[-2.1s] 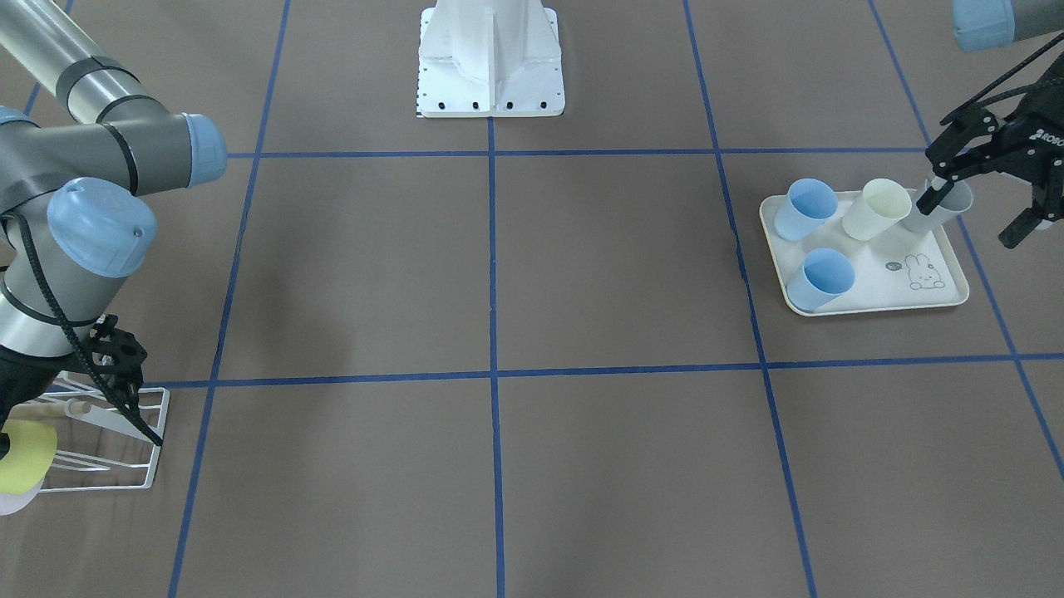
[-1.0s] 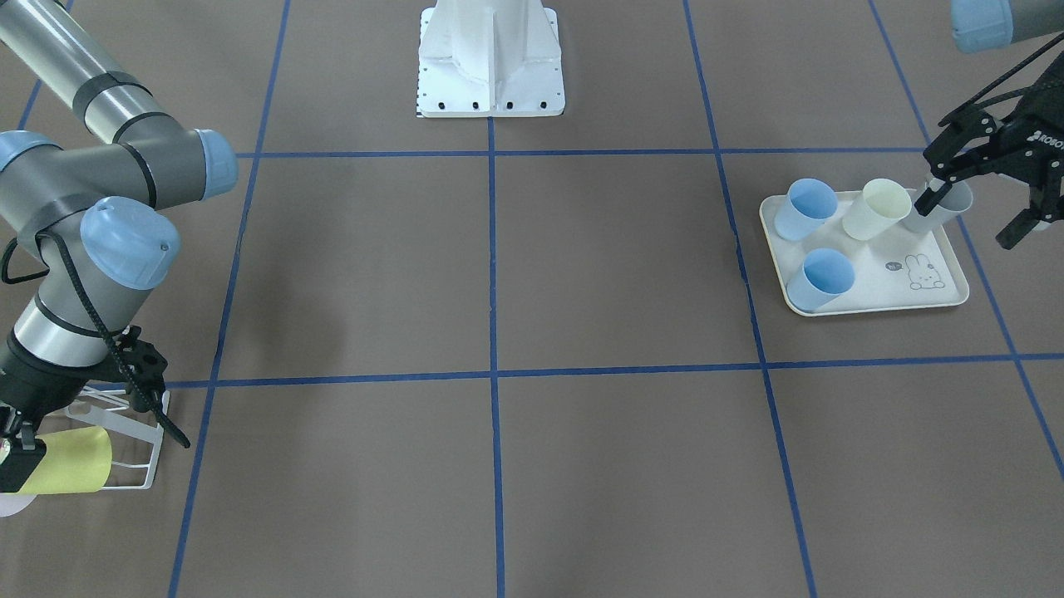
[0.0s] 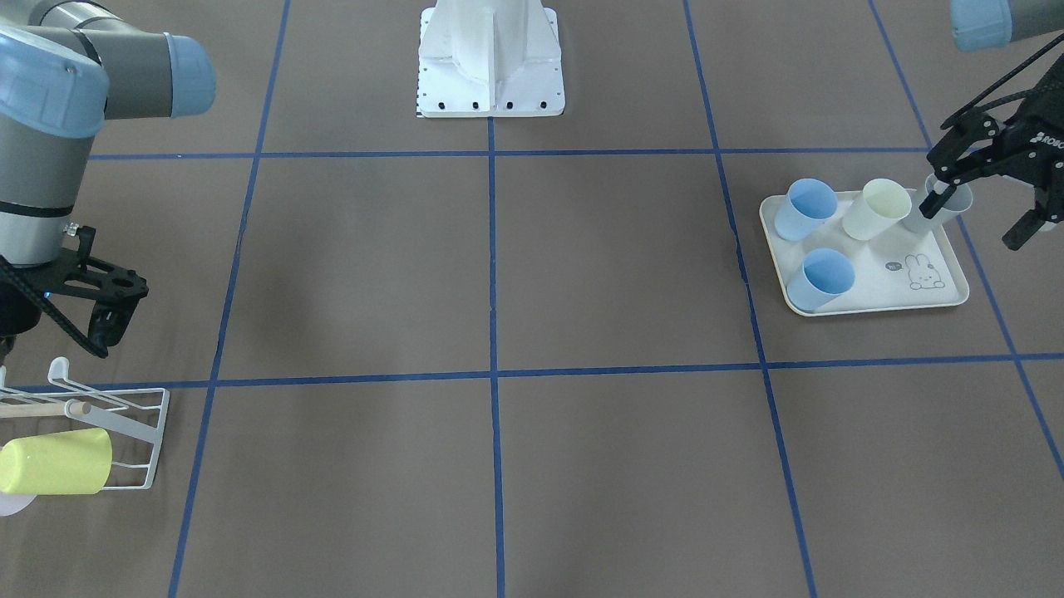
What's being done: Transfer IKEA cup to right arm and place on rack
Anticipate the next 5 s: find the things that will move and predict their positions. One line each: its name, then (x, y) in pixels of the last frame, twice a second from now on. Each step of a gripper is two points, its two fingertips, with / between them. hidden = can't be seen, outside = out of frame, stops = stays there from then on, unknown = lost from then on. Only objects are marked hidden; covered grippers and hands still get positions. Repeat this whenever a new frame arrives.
light blue cup: (820, 279) (820, 279) (820, 279) (820, 279) (820, 279) (820, 279) (829, 281) (840, 282) (808, 244) (751, 192) (600, 105)
robot's left gripper: (1004, 245)/(927, 215) (1000, 250)/(922, 222) (955, 265)/(881, 242) (924, 280)/(857, 262) (894, 294)/(835, 276) (875, 287)/(831, 272) (849, 280)/(848, 280) (868, 284)/(867, 284) (887, 267)/(886, 266) (789, 197)/(788, 196) (643, 123)/(642, 123)
robot's right gripper: outside (186, 326)/(107, 372) (387, 245)/(321, 283) (450, 202)/(390, 243) (454, 198)/(395, 240) (452, 198)/(393, 239) (453, 198)/(394, 239) (467, 189)/(410, 234) (501, 162)/(455, 215) (516, 139)/(486, 193) (520, 134)/(497, 184)

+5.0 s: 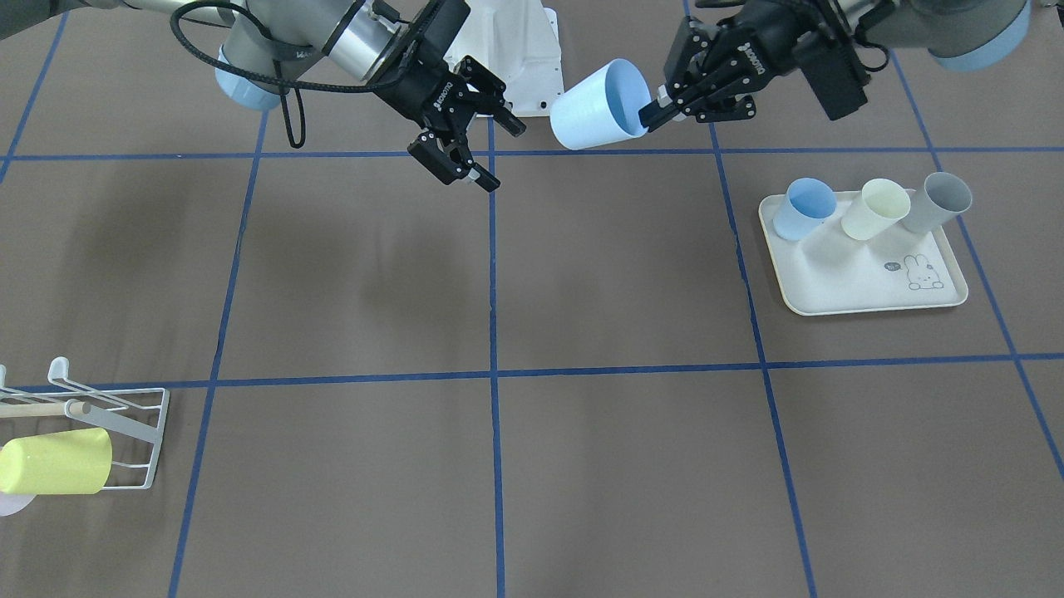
light blue cup: (600, 105) (566, 96) (540, 91) (538, 98) (536, 104) (535, 108) (530, 116) (522, 128) (513, 140) (417, 211) (259, 286)
robot's left gripper: (644, 123)/(643, 123) (590, 109)/(590, 109) (581, 110)/(580, 110) (576, 118)/(576, 117) (575, 122)/(574, 121) (576, 123)/(576, 123) (573, 125)/(573, 124) (572, 120)/(570, 118) (596, 130)/(561, 94) (662, 169)/(612, 124) (808, 230)/(742, 194)
robot's right gripper: (520, 134)/(497, 184) (524, 119)/(502, 171) (527, 114)/(505, 166) (530, 108)/(509, 160) (530, 108)/(509, 159) (532, 111)/(514, 157) (532, 108)/(514, 154) (530, 115)/(515, 154) (523, 126)/(506, 164) (431, 210)/(403, 247) (225, 289)/(187, 327)

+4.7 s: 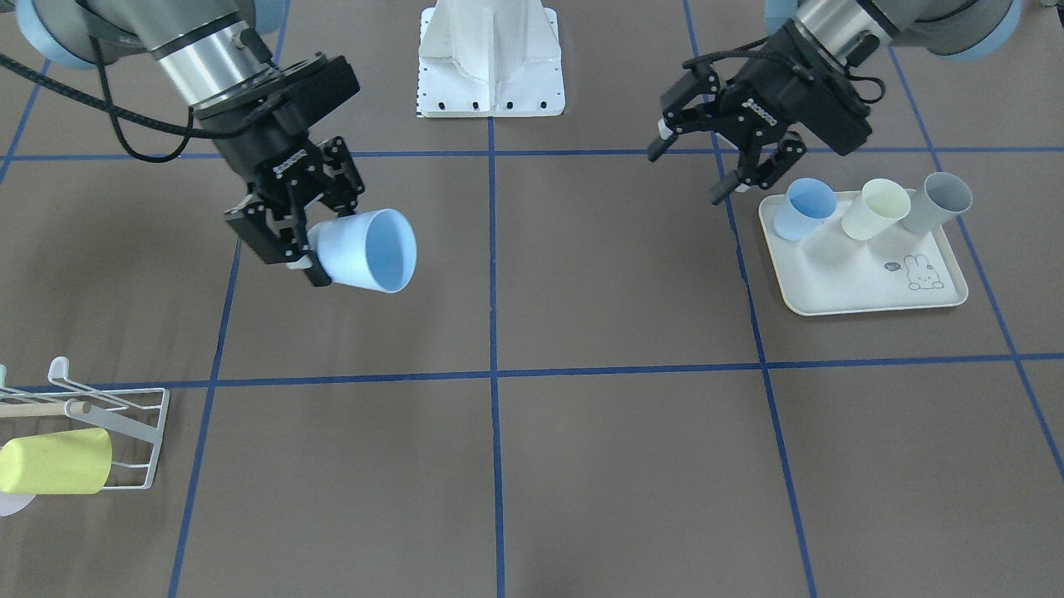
light blue cup: (364, 251) (184, 310) hidden hidden hidden hidden hidden hidden hidden hidden hidden
robot's left gripper: (710, 198)/(654, 158) (879, 241)/(807, 206) (935, 244)/(858, 211) stops
robot's right gripper: (359, 246)/(325, 282) (115, 315)/(78, 355) outside outside outside outside outside outside outside outside outside

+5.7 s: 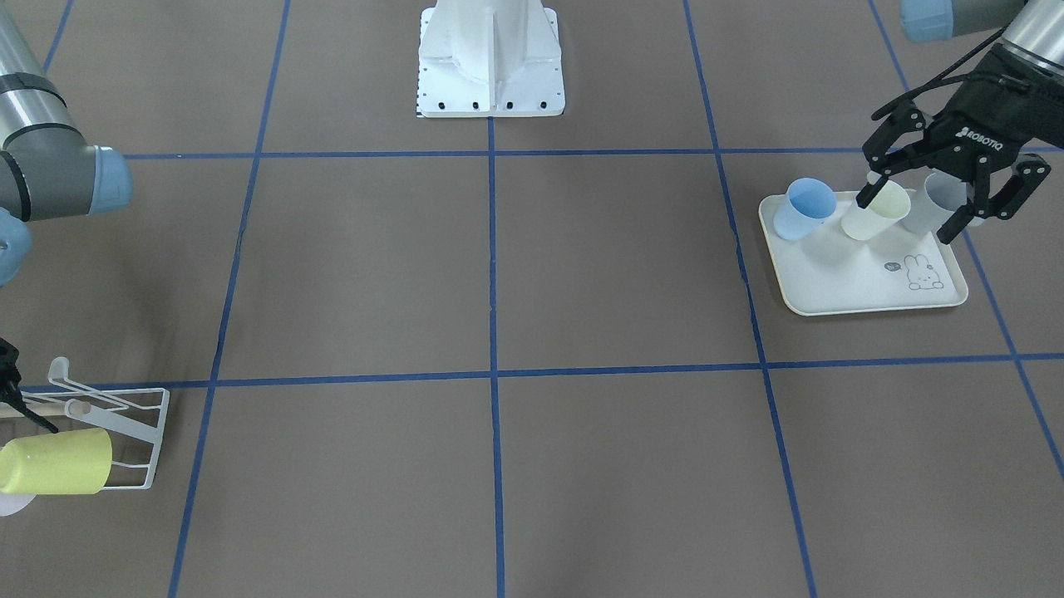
robot's left gripper: (937, 239)/(862, 206) (937, 239)/(862, 206) (933, 237)/(859, 203) (933, 236)/(859, 202) (936, 236)/(861, 202) (944, 236)/(868, 203) (974, 238)/(897, 208) (1011, 236)/(932, 212) (1027, 215)/(955, 198) (1047, 207)/(981, 193) (1029, 213)/(971, 199)
robot's right gripper: outside outside outside outside outside outside outside (171, 273)/(85, 322) (281, 217)/(211, 266) (298, 205)/(230, 254) (298, 202)/(231, 252)

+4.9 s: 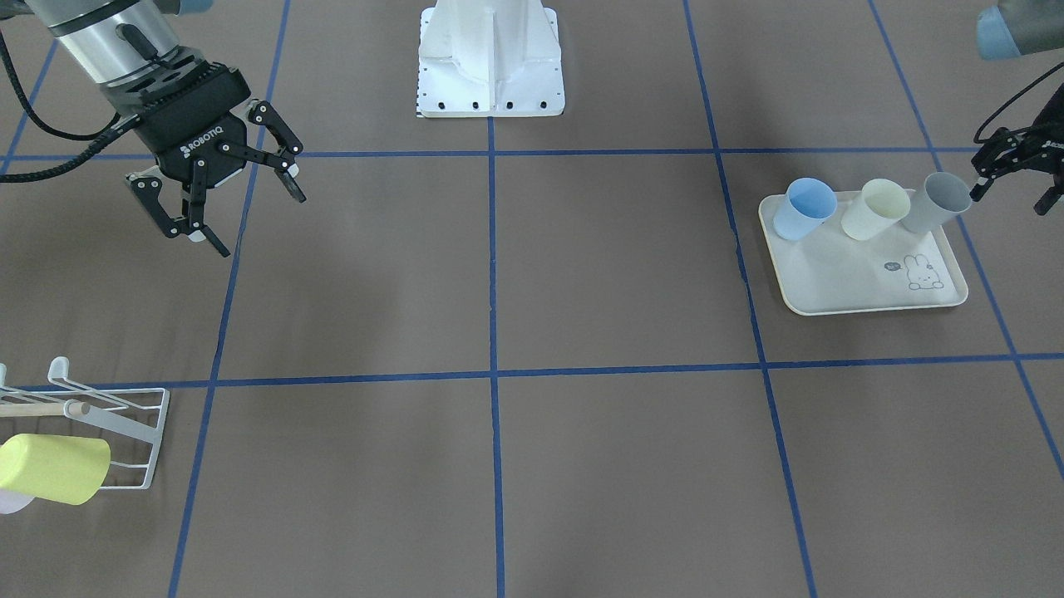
grey cup: (938, 203) (936, 203) (935, 203) (951, 207) (974, 214) (986, 207) (982, 182) (892, 133) (718, 88) (581, 72) (541, 75)
robot's left gripper: (1037, 213)/(977, 200) (1012, 213)/(956, 199) (990, 213)/(947, 201) (965, 210)/(963, 209) (982, 210)/(981, 209) outside outside (949, 137)/(948, 136) (770, 104)/(770, 103) (630, 90)/(629, 90) (584, 95)/(584, 94)
robot's right gripper: (298, 202)/(231, 251) (298, 203)/(230, 252) (298, 202)/(230, 251) (298, 203)/(230, 252) (303, 201)/(235, 251) (351, 194)/(296, 250) (406, 167)/(365, 225) (478, 127)/(443, 186) (509, 107)/(477, 166) (517, 98)/(487, 158) (527, 87)/(498, 147)

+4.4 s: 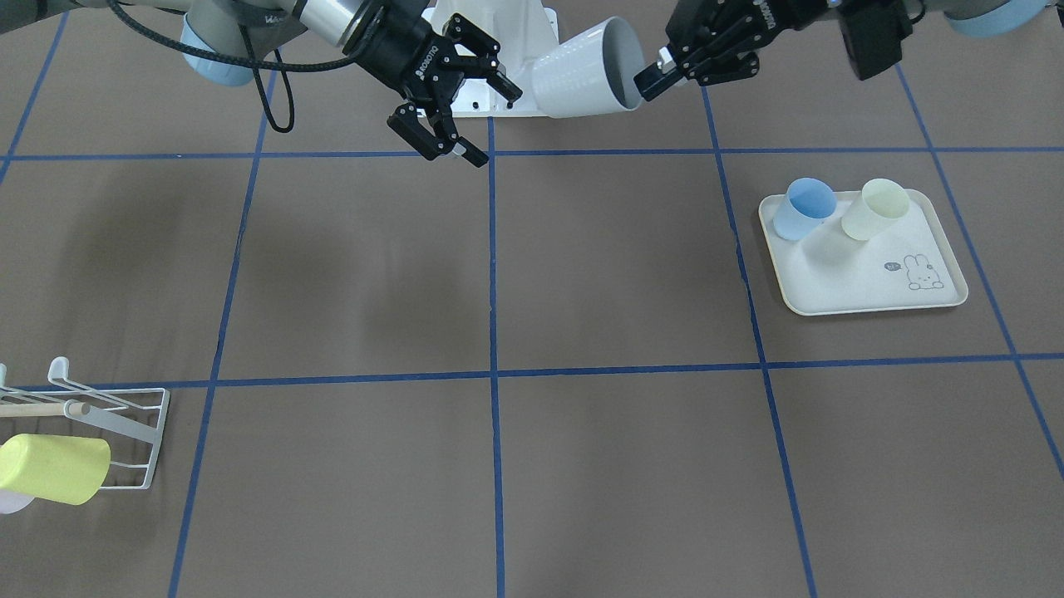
grey cup: (587, 71) (547, 75) (528, 82) (525, 92) (524, 96) (525, 96) (504, 123) (460, 162) (306, 242) hidden hidden
robot's left gripper: (644, 92)/(643, 91) (588, 94)/(587, 93) (578, 102)/(578, 101) (573, 111)/(573, 111) (570, 116)/(570, 116) (571, 116)/(570, 115) (588, 117)/(568, 97) (709, 177)/(654, 142) (866, 225)/(795, 198) (912, 231)/(837, 205) (911, 230)/(837, 203)
robot's right gripper: (516, 100)/(486, 159) (526, 88)/(498, 148) (528, 85)/(500, 145) (528, 85)/(500, 145) (528, 84)/(500, 144) (528, 95)/(508, 138) (523, 101)/(503, 144) (472, 162)/(446, 201) (318, 240)/(287, 277) (68, 273)/(41, 307) outside

